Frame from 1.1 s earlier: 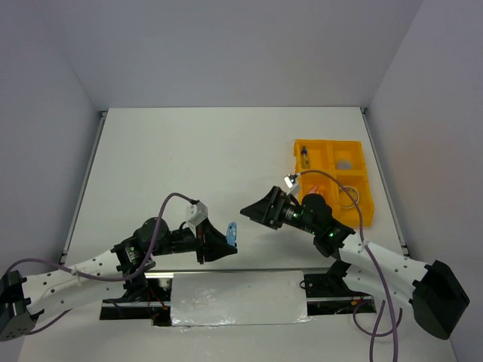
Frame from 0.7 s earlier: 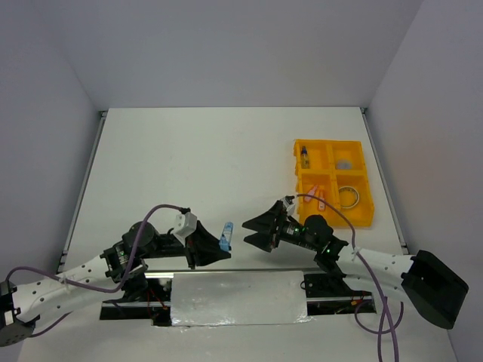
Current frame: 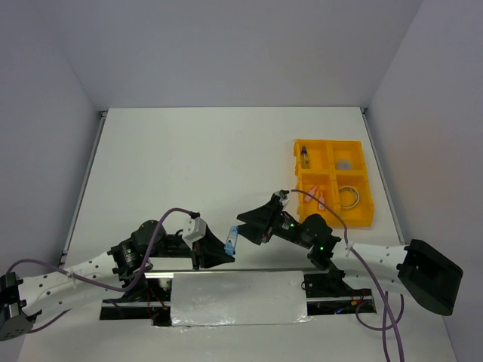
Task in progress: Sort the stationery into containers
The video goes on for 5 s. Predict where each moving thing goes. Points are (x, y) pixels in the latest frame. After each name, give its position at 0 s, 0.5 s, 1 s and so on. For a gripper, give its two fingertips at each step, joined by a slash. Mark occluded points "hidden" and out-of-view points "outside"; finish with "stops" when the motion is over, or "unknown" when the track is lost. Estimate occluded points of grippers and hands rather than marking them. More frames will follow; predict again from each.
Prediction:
blue highlighter: (232, 241) (230, 236) (231, 229) (238, 230) (238, 231) (236, 234) (234, 235) (231, 238) (231, 238) (236, 234) (248, 230)
robot's left gripper: (235, 253)/(235, 259) (234, 251)/(234, 257) (238, 243)/(239, 249) (244, 242)/(245, 248) (243, 243)/(244, 248) (241, 245)/(242, 250) (239, 243)/(239, 248) (236, 244)/(237, 249) (233, 243)/(235, 248) (240, 238)/(241, 243) (245, 223)/(249, 235)
robot's right gripper: (237, 216)/(234, 227) (231, 218)/(231, 219) (228, 208)/(229, 208) (233, 215)/(234, 213) (235, 219)/(236, 216) (234, 223)/(234, 220) (231, 224)/(231, 222) (228, 231)/(228, 229) (226, 233)/(226, 230) (236, 226)/(237, 223) (246, 223)/(247, 221)

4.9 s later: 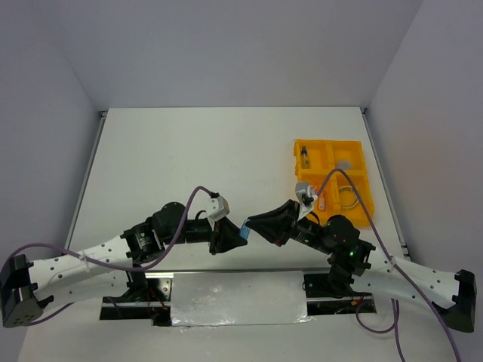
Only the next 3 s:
blue highlighter: (245, 229) (255, 231) (300, 207) (321, 199) (311, 199) (314, 205) (315, 206)
robot's left gripper: (245, 233)/(247, 240) (243, 210)/(251, 224) (206, 199)/(228, 206) (160, 201)/(187, 200) (145, 192)/(175, 190) (108, 188)/(139, 178) (101, 201)/(132, 191)
robot's right gripper: (245, 222)/(246, 220) (255, 218)/(257, 216) (304, 185)/(306, 185) (327, 182)/(330, 182) (305, 175)/(330, 181) (323, 183)/(350, 180) (357, 218)/(389, 217)

